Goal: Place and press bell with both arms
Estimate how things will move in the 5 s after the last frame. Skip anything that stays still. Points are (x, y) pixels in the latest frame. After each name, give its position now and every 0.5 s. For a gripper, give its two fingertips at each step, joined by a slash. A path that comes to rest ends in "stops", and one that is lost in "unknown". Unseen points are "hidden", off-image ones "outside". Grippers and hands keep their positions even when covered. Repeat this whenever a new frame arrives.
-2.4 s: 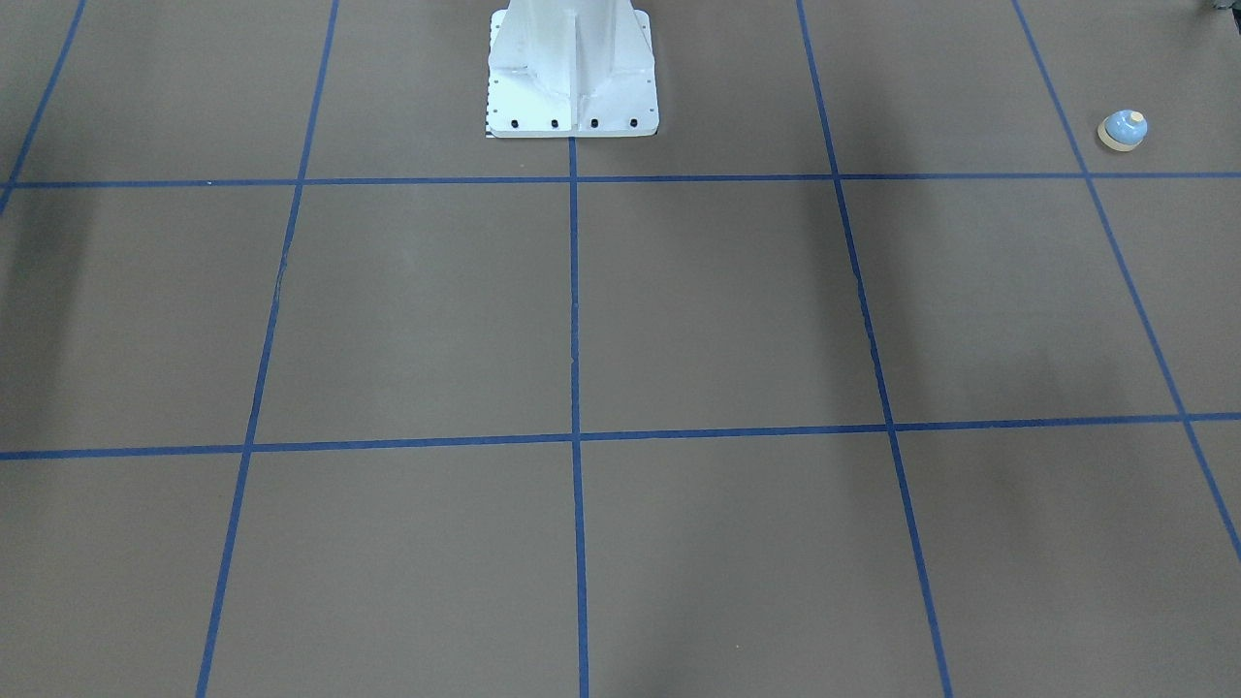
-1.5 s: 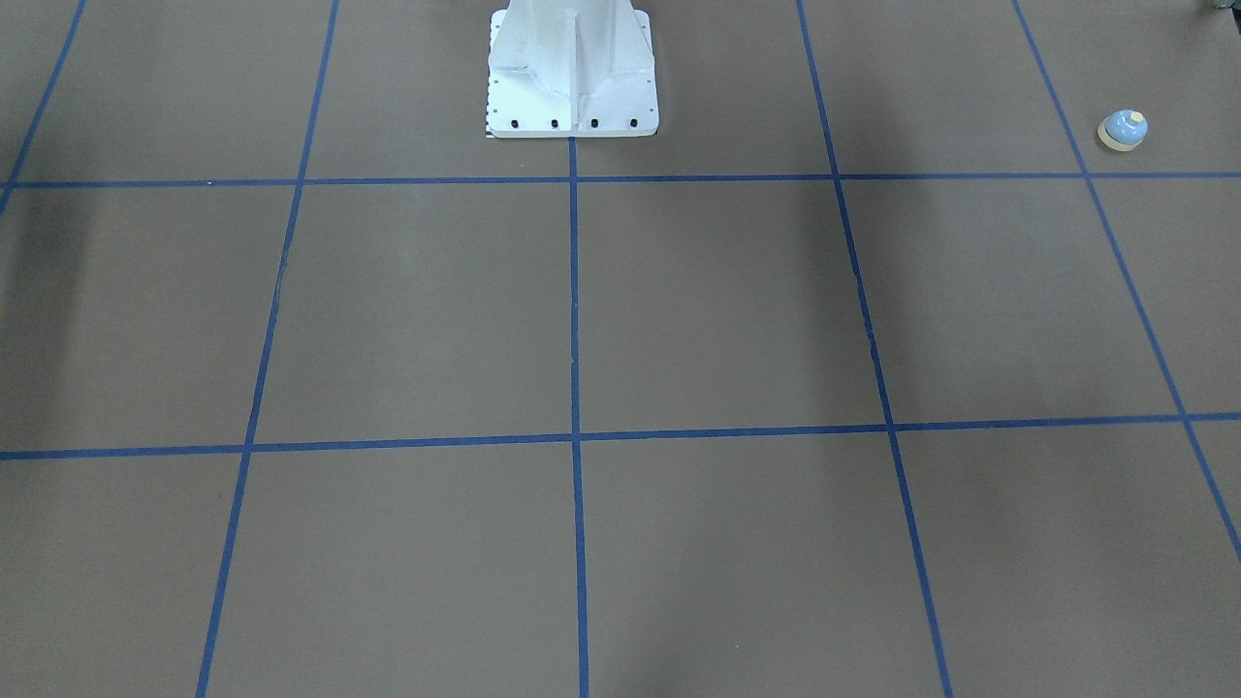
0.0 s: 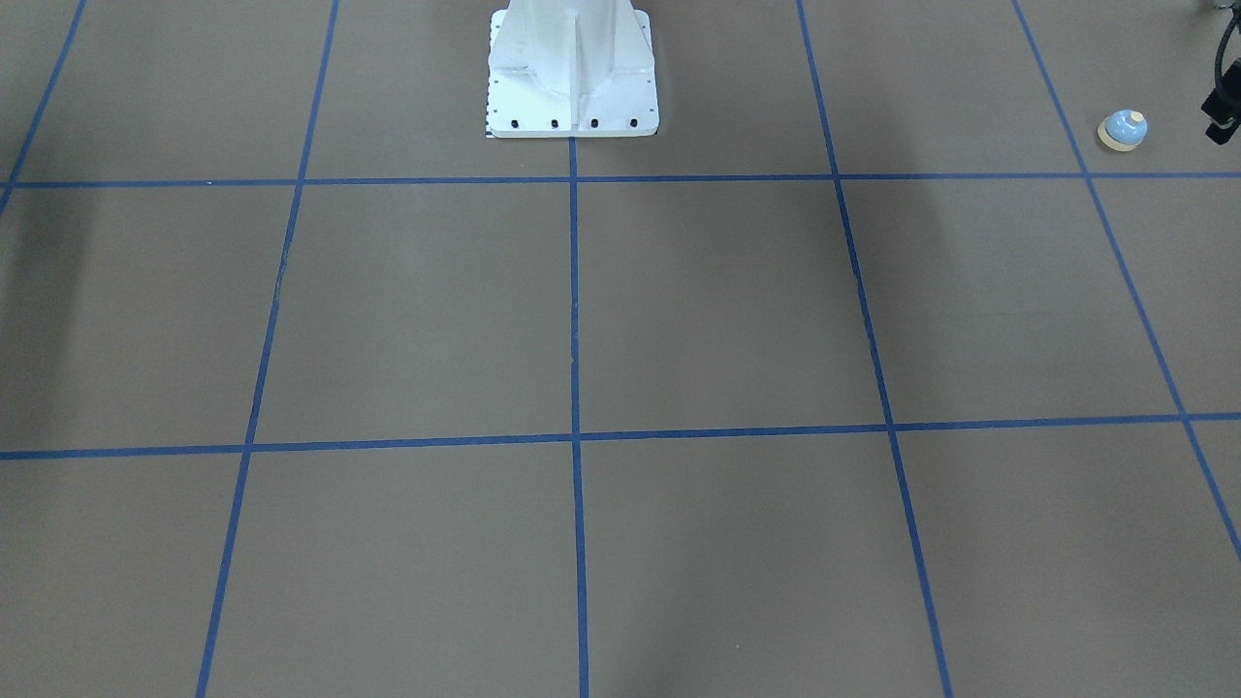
robot's left gripper: outside/(1217, 141) (1204, 99)/(1152, 158) (1137, 114)/(1119, 178) (1131, 115)/(1139, 173) (1115, 103)/(1139, 152) (1117, 97)/(1143, 143) (1117, 104)/(1140, 150) (1110, 102)/(1133, 147) (1106, 100)/(1129, 145) (1117, 98)/(1139, 142) (1124, 100)/(1142, 134)

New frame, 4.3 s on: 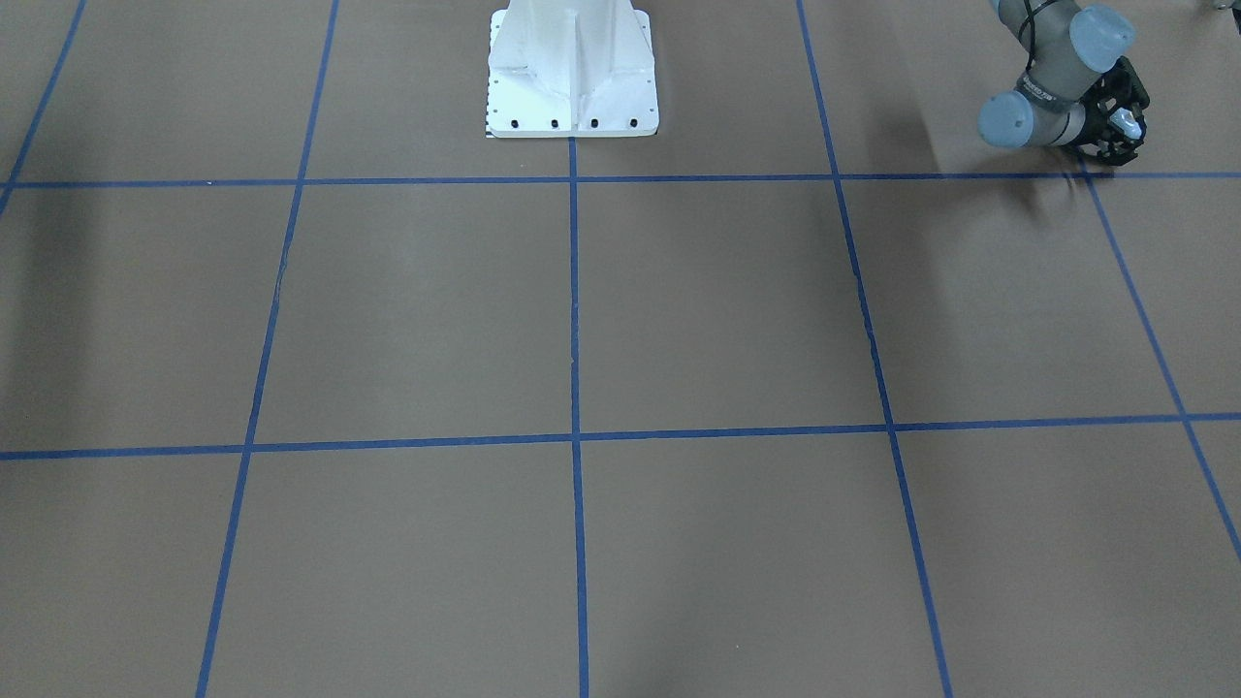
small blue bell: (1123, 130) (1131, 123) (1137, 116) (1126, 112) (1115, 107) (1093, 147) (1054, 250) (960, 319) (818, 358) (675, 396) (605, 418)
robot's left gripper: (1112, 99)/(1135, 144) (1119, 98)/(1141, 140) (1145, 91)/(1162, 121) (1180, 50)/(1193, 85) (1153, 33)/(1156, 74) (1114, 120)/(1104, 167) (1076, 227)/(1050, 275) (1027, 375)/(980, 412) (887, 458)/(828, 468) (695, 433)/(642, 428) (610, 450)/(560, 442)

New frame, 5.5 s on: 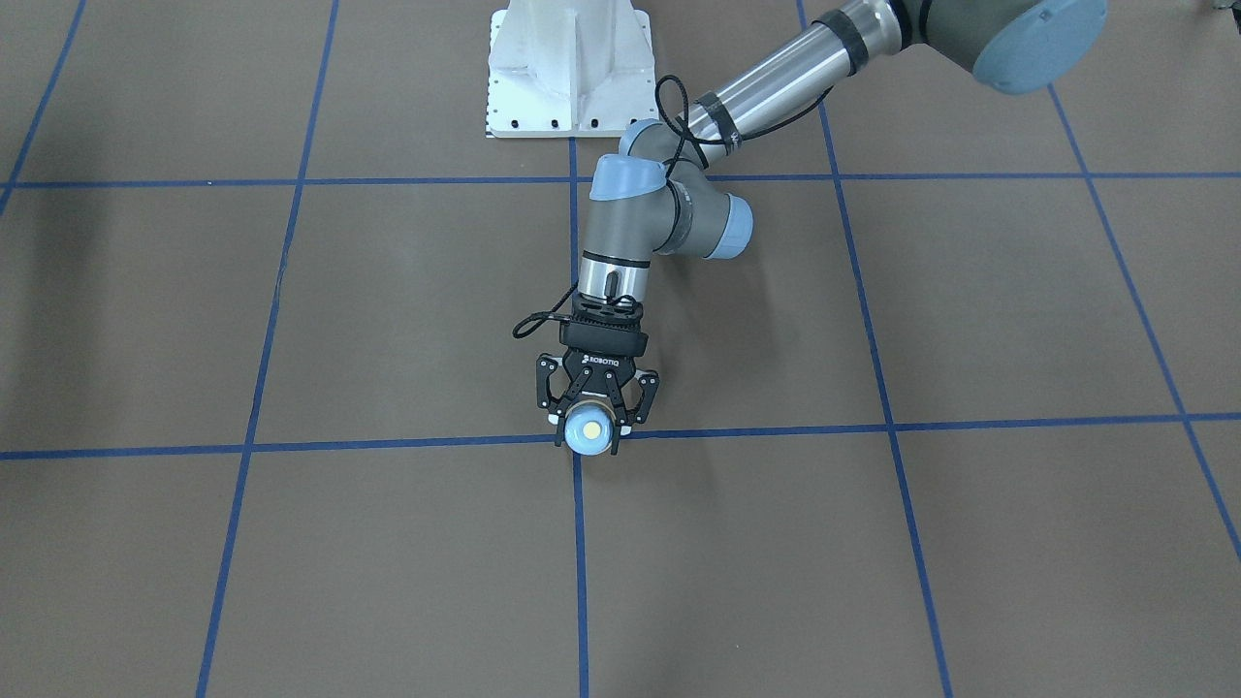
robot's left gripper: (608, 453)/(560, 445) (603, 446)/(555, 438) (598, 437)/(542, 427) (592, 439)/(521, 424) (671, 491)/(595, 476) (902, 485)/(826, 471) (1094, 379)/(1019, 366) (1205, 264)/(1126, 254) outside/(1173, 211) stops
robot's right gripper: outside outside outside outside outside (241, 366)/(154, 370) (424, 371)/(373, 369) (496, 375)/(496, 375) (528, 396)/(528, 396) (576, 391)/(576, 391) (588, 396)/(588, 396)

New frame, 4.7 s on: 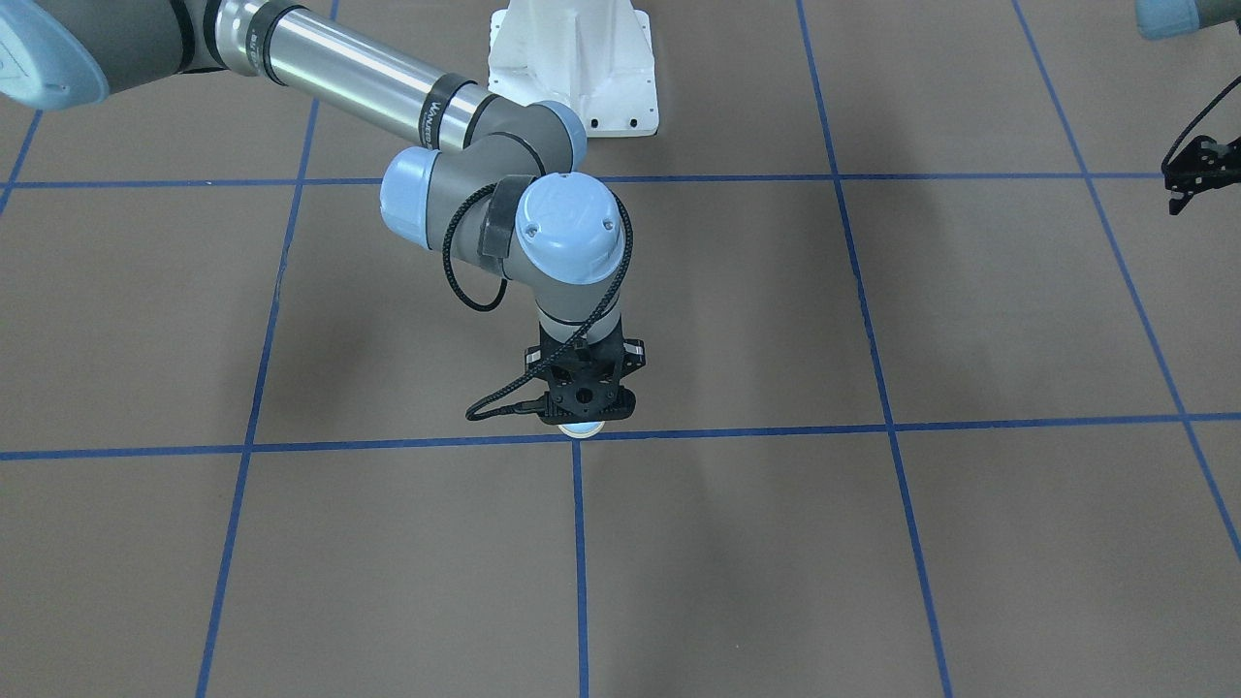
robot's left gripper: outside/(1175, 211) outside/(1175, 210) outside/(1175, 210) outside/(1175, 211) outside/(1175, 212) outside/(1175, 211) outside/(1189, 208) outside outside outside outside
robot's right gripper: (587, 388)/(587, 388) (586, 400)/(586, 400) (583, 401)/(583, 401) (582, 400)/(582, 400) (578, 399)/(578, 399) (580, 400)/(580, 400) (516, 388)/(516, 388) (318, 391)/(318, 391) (142, 390)/(86, 401) outside outside

